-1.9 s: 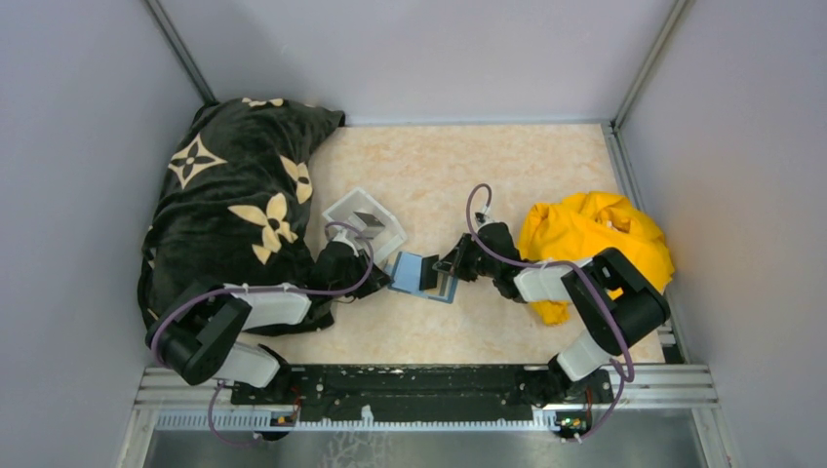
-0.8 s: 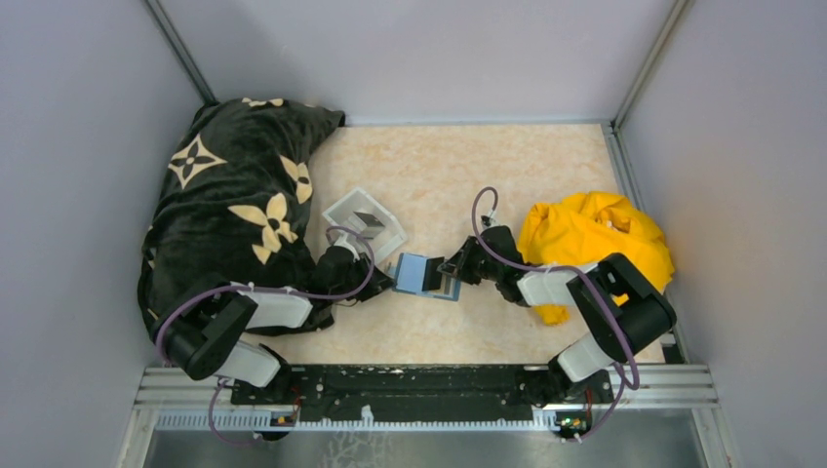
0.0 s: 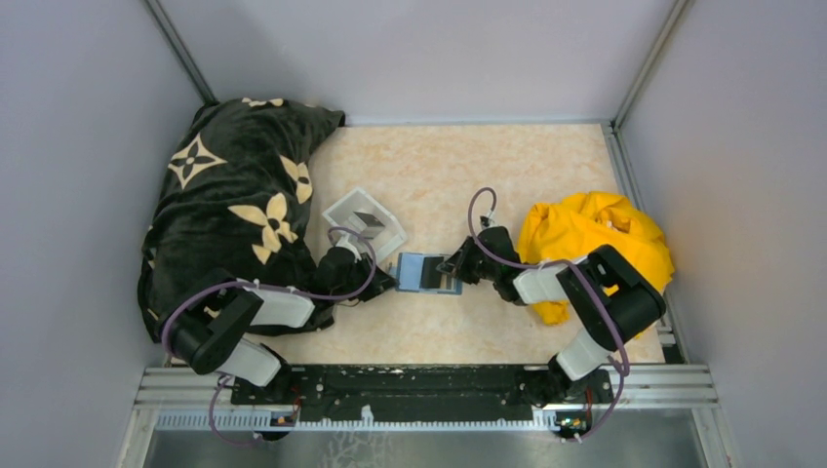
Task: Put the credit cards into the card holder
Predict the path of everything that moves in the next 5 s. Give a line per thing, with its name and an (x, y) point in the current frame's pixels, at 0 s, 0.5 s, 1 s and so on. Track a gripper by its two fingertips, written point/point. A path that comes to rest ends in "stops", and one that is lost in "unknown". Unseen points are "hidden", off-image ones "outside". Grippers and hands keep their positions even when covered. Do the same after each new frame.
robot's left gripper: (396, 284)/(399, 283) (397, 284)/(400, 282) (399, 283)/(403, 281) (404, 285)/(407, 284) (406, 287)/(408, 285) (405, 286)/(408, 285) (402, 285)/(405, 284) (399, 284)/(401, 282) (398, 284)/(403, 281) (400, 287)/(419, 283) (391, 280)/(410, 276)
robot's right gripper: (439, 268)/(439, 268) (435, 266)/(435, 266) (420, 263)/(431, 264) (415, 262)/(429, 262) (410, 264)/(427, 262) (403, 272)/(425, 266) (405, 275)/(427, 268) (413, 277)/(439, 268) (436, 267)/(463, 261) (455, 277)/(482, 272) (457, 278)/(483, 275)

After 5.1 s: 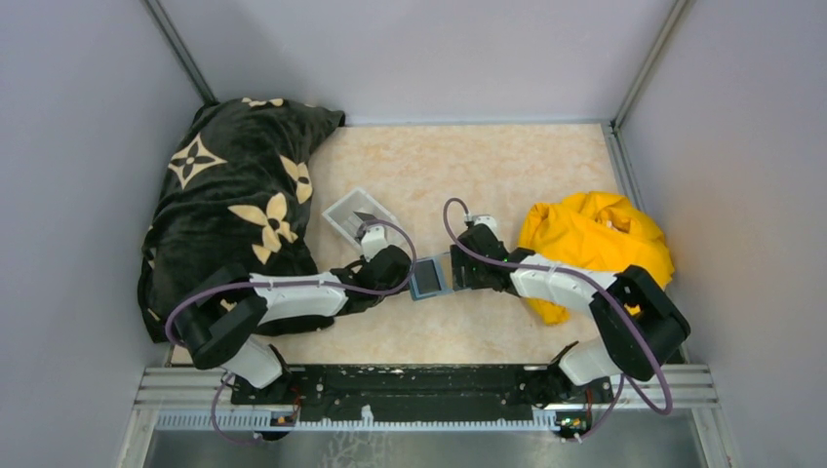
blue card holder: (442, 274) (442, 274) (447, 274) (454, 275) (457, 280) (458, 284) (453, 281) (456, 285) (456, 290) (454, 295) (449, 301)
black credit card: (426, 277) (428, 277) (432, 277) (440, 277) (444, 281) (444, 282) (441, 275) hidden hidden hidden hidden
robot's left gripper: (392, 279)/(406, 276) (402, 275)/(402, 275) (410, 265)/(410, 265) (418, 268)/(418, 268) (429, 265)/(429, 265) (431, 263)/(431, 263) (432, 253)/(432, 253) (443, 256)/(443, 256) (463, 264)/(464, 264) (463, 273)/(482, 274) (458, 287)/(481, 286)
robot's right gripper: (457, 280)/(484, 277) (458, 279)/(484, 278) (461, 283)/(485, 287) (459, 283)/(473, 296) (452, 292)/(463, 309) (450, 286)/(459, 303) (472, 290)/(483, 299) (482, 297)/(484, 298) (476, 293)/(478, 294) stops

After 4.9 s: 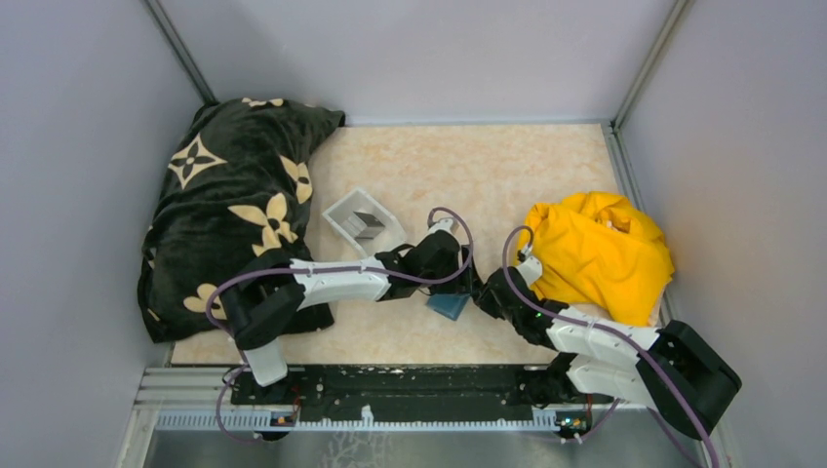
blue card holder: (450, 300) (443, 305) (439, 308) (438, 312) (441, 317) (438, 317) (424, 310) (424, 308) (425, 308) (426, 307) (433, 303)
robot's left gripper: (459, 285)/(482, 284) (449, 293)/(473, 290) (446, 296)/(467, 297) (446, 300)/(463, 304) (450, 304)/(466, 312) (448, 302)/(465, 310) (420, 288)/(445, 291) (402, 294)/(428, 291) (391, 315)/(415, 309) (402, 309)/(422, 303) (412, 299)/(414, 298)
robot's right gripper: (474, 292)/(477, 294) (480, 295)/(485, 299) (480, 286)/(495, 291) (453, 280)/(469, 280) (445, 294)/(459, 293) (450, 292)/(450, 292) (445, 296)/(445, 296) (450, 289)/(450, 289) stops

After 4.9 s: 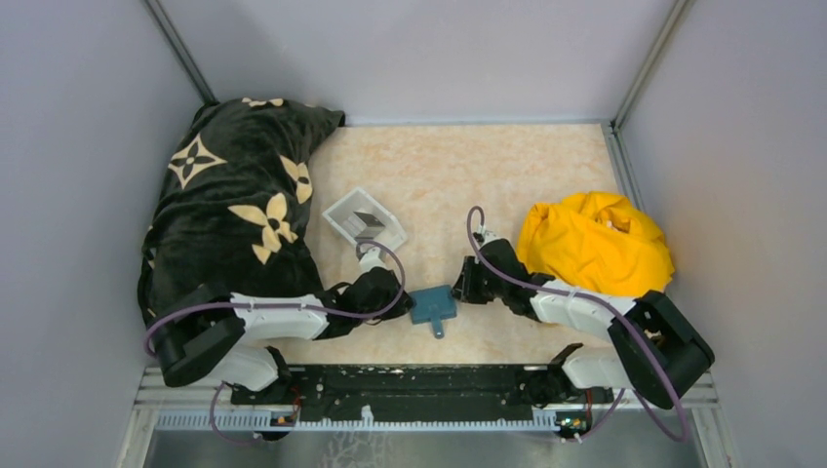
blue card holder: (433, 304) (435, 299) (433, 301) (429, 301) (428, 305) (437, 284) hidden (446, 276) (442, 286) stops
robot's left gripper: (411, 301)/(414, 300) (416, 286)/(417, 286) (417, 290)/(417, 291) (416, 289)/(417, 289) (416, 289)/(416, 289) (408, 273)/(416, 276) (404, 265)/(414, 265) (386, 277)/(397, 275) (377, 285)/(388, 282) (382, 296)/(405, 294) (408, 294)/(432, 294)
robot's right gripper: (450, 293)/(453, 293) (454, 290)/(471, 290) (449, 282)/(468, 282) (435, 290)/(451, 287) (430, 300)/(436, 298) (437, 297)/(437, 296) (462, 258)/(463, 258) (457, 272)/(458, 272) (424, 296)/(440, 287) (433, 278)/(454, 271) (463, 266)/(479, 263)

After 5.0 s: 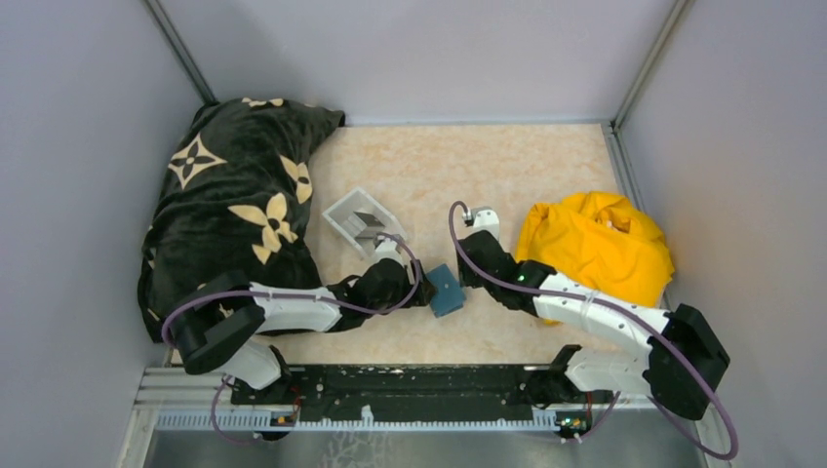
robot's left gripper: (413, 290)/(436, 289) (420, 284)/(443, 283) (423, 285)/(438, 283) (428, 283)/(441, 282) (431, 283)/(442, 282) (433, 283)/(443, 282) stops
robot's right gripper: (462, 267)/(477, 264) (462, 271)/(471, 269) (467, 276)/(472, 275) (467, 277)/(467, 277) (461, 280)/(461, 280) (459, 281)/(459, 281) (456, 283)/(456, 283) stops

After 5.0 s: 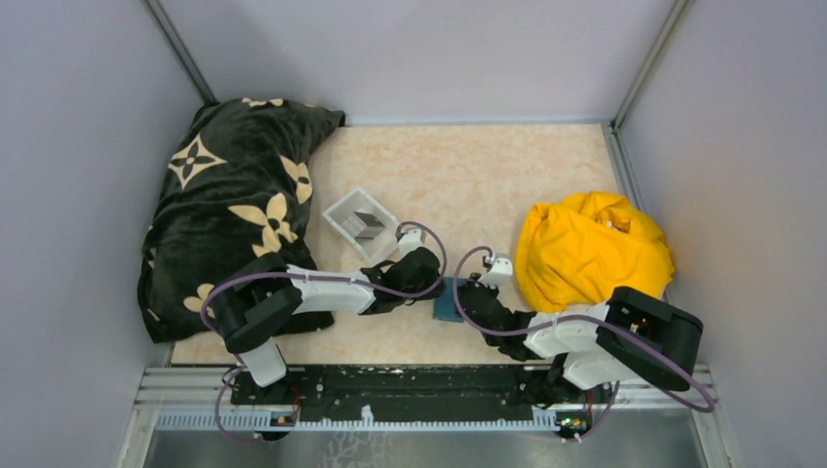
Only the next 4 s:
blue card holder: (451, 300) (451, 299) hidden hidden hidden (459, 317) stops
robot's left gripper: (436, 287)/(445, 286) (437, 286)/(445, 285) (437, 287)/(443, 285) (430, 292)/(439, 290) (412, 283)/(432, 279) (402, 302)/(422, 301) (380, 279)/(414, 282) (359, 234)/(396, 236) (342, 226)/(379, 226)
robot's right gripper: (457, 289)/(457, 289) (458, 286)/(458, 286) (455, 281)/(455, 281) (450, 281)/(454, 282) (451, 284)/(467, 284) (478, 284)/(493, 285) (478, 275)/(513, 277) (479, 261)/(520, 265) (487, 249)/(530, 252)

